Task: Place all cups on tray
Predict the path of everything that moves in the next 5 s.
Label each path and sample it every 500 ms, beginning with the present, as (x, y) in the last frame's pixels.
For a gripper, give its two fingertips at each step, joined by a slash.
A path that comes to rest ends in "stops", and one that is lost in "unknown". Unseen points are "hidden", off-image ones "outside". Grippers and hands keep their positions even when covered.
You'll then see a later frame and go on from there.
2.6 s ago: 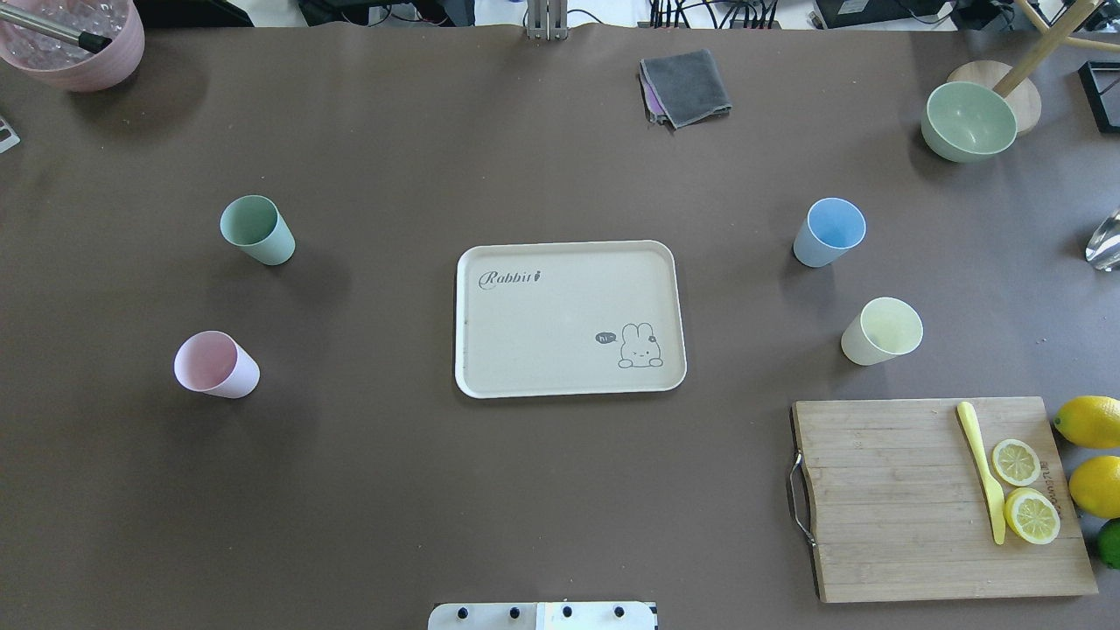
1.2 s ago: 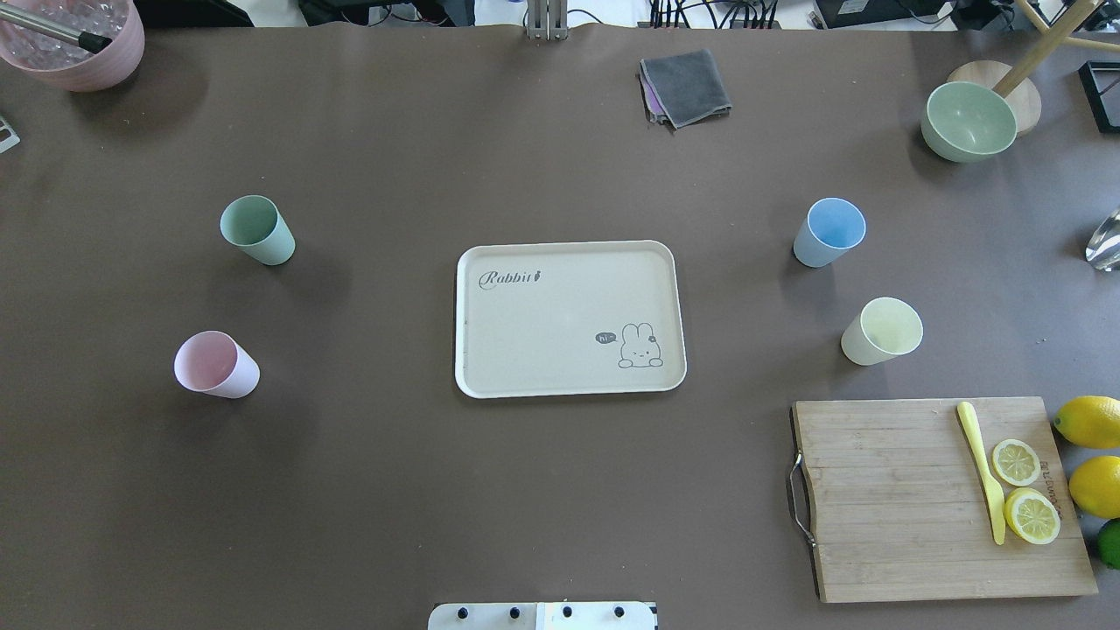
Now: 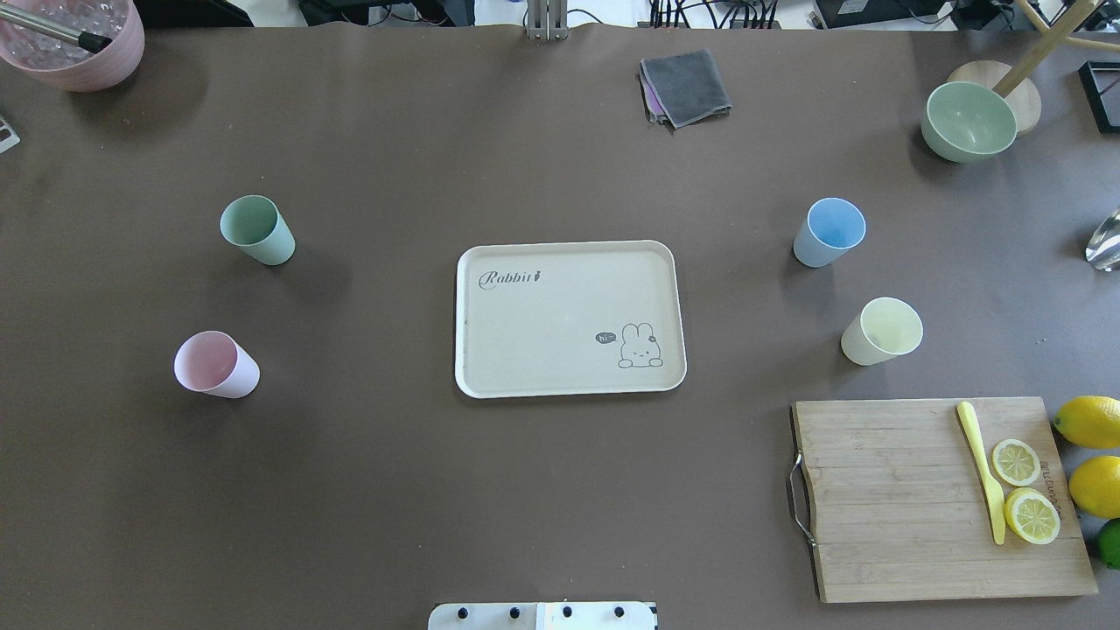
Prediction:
pink cup: (215, 364) (215, 364) (215, 364) (215, 364) (215, 364) (215, 364) (215, 364) (215, 364) (215, 364) (217, 367) (248, 336)
robot's left gripper: outside outside outside outside outside outside/(23, 165) (85, 252)/(148, 246) (141, 317)/(203, 312) (149, 350)/(210, 348) (175, 376)/(211, 377) (209, 351)/(211, 351)
robot's right gripper: outside outside outside outside outside outside outside (1101, 200)/outside (1056, 205)/outside (1046, 206)/(1115, 209) (1020, 211)/(1087, 211)

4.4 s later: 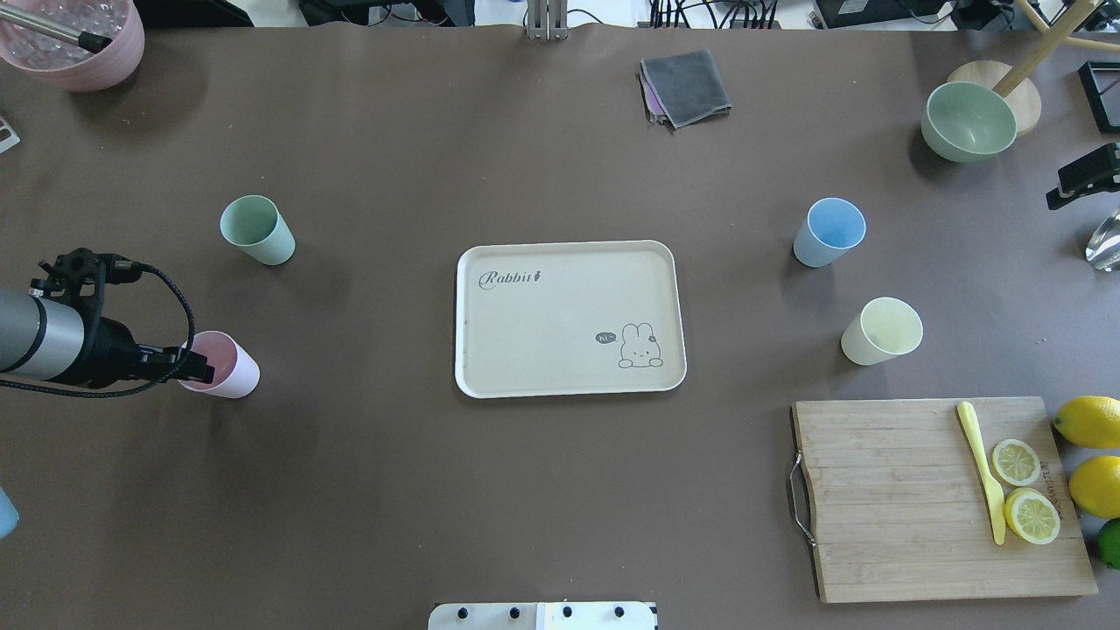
pink cup: (215, 364) (231, 359) (295, 285) (381, 257) (431, 274) (465, 291) (475, 307) (484, 322) (495, 341) stops
pale yellow cup: (882, 331) (882, 331) (882, 331) (882, 331) (882, 331) (879, 330) (872, 329) (865, 327) (869, 307) (839, 278) (768, 273)
robot's left gripper: (162, 373)/(213, 374) (203, 368)/(205, 368) (268, 292)/(269, 292) (373, 265)/(375, 265) (432, 293)/(434, 292) (437, 296)/(439, 296) (439, 299)/(441, 298) (457, 329)/(459, 329) (470, 347)/(472, 347) (479, 352)/(485, 351) (459, 334)/(498, 329)
robot's right gripper: (1051, 204)/outside (1028, 212)/(1096, 213) (989, 220)/(1055, 219) (925, 258)/(989, 256) (898, 298)/(961, 294) (895, 326)/(958, 320) (883, 333)/(921, 329) (881, 330)/(883, 330) (885, 313)/(888, 313) (859, 285)/(861, 285) (790, 280)/(793, 280)

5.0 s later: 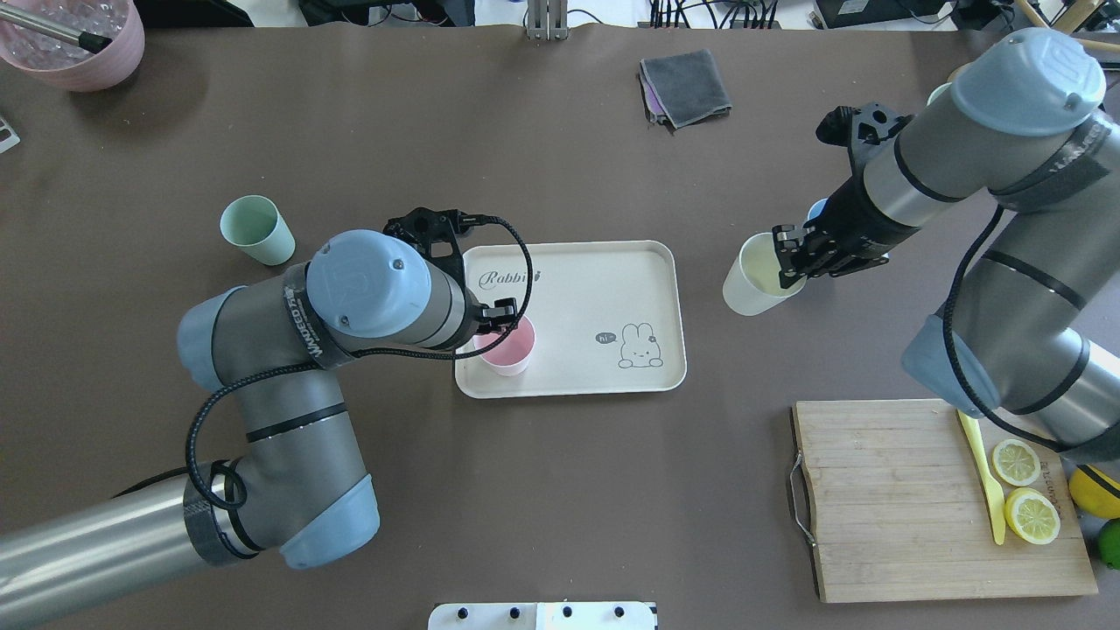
green cup: (257, 229) (257, 229) (257, 229) (257, 229) (257, 229) (257, 229) (257, 229) (263, 226) (302, 202) (349, 172) (381, 168)
pale yellow cup: (763, 273) (711, 299) (659, 324) (646, 334) (642, 339) stops
robot's left gripper: (455, 330)/(497, 325) (386, 264)/(455, 256) (263, 172)/(332, 174) (166, 125)/(233, 136) (157, 134)/(219, 145) (178, 181)/(237, 185) (193, 215)/(246, 219) (240, 226)/(247, 226) (279, 198)/(281, 198) (330, 169)/(332, 169) (360, 166)/(362, 166)
robot's right gripper: (784, 281)/(786, 282) (708, 304)/(710, 304) (673, 327)/(675, 327) (660, 344)/(666, 344) (645, 317)/(683, 319) (662, 259)/(730, 270) (693, 218)/(762, 233) (749, 185)/(819, 196) (829, 167)/(899, 169) (841, 192)/(904, 189) (831, 225)/(889, 220)

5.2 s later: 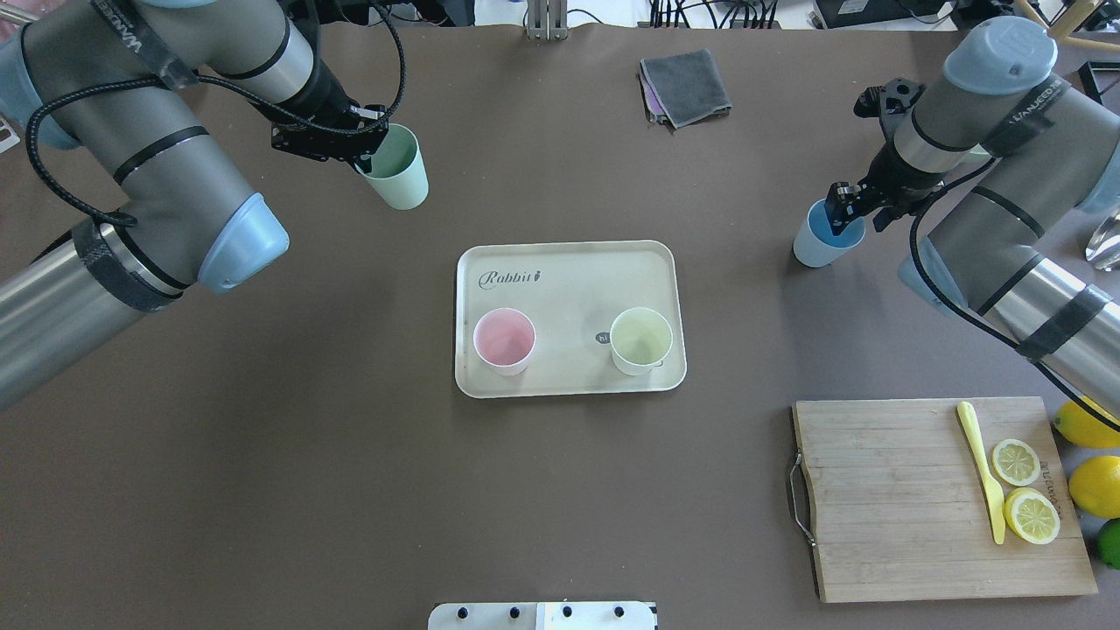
green cup: (392, 166) (431, 202) (469, 239) (491, 256) (500, 263) stops
blue cup: (829, 231) (824, 225) (818, 218) (808, 193) (776, 175) (714, 197) (660, 228) (633, 247) stops
robot's left gripper: (365, 168)/(367, 168) (412, 204)/(414, 203) (453, 249)/(455, 249) (473, 263)/(474, 263) (467, 256)/(486, 254) (409, 206)/(475, 201) (299, 148)/(369, 151) (260, 131)/(329, 138) (252, 132)/(321, 139) (224, 140)/(294, 148) (149, 124)/(221, 130)
robot's right gripper: (834, 229)/(875, 225) (836, 230)/(838, 230) (834, 218)/(836, 218) (830, 192)/(832, 192) (798, 178)/(801, 178) (728, 200)/(730, 200) (677, 235)/(679, 235) (650, 254)/(652, 254) (633, 248)/(660, 250) (646, 205)/(712, 213) (811, 186)/(875, 185)

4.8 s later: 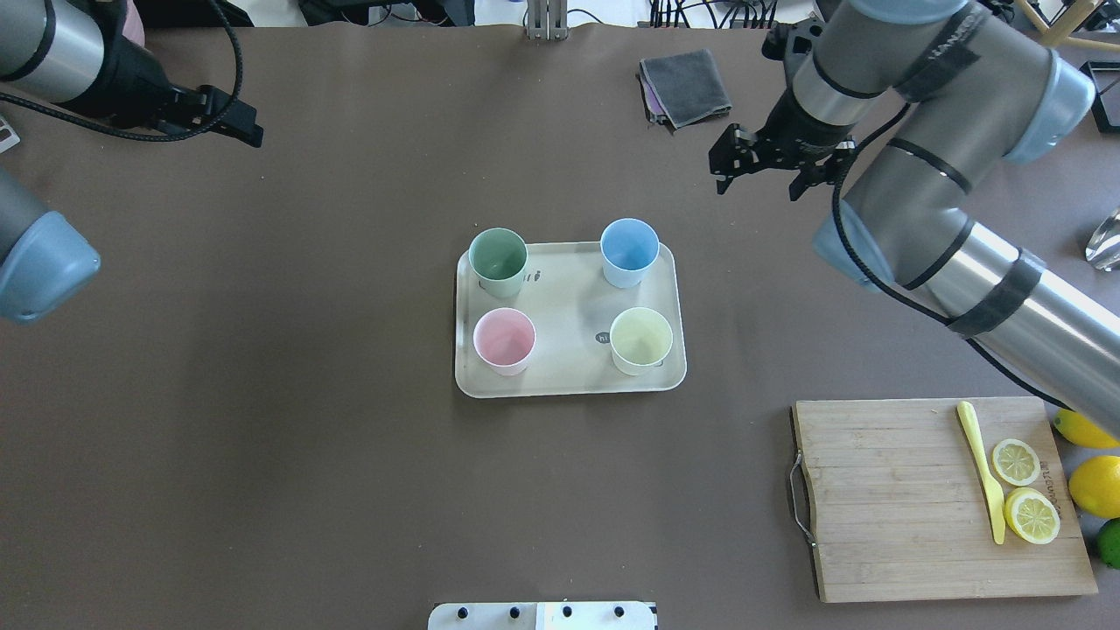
robot's left gripper: (188, 131)/(258, 139) (112, 125)/(186, 130) outside/(2, 132) outside outside outside outside outside outside stops
robot's right gripper: (720, 190)/(786, 195) (917, 185)/(981, 179) (1105, 187)/outside outside outside outside outside outside stops

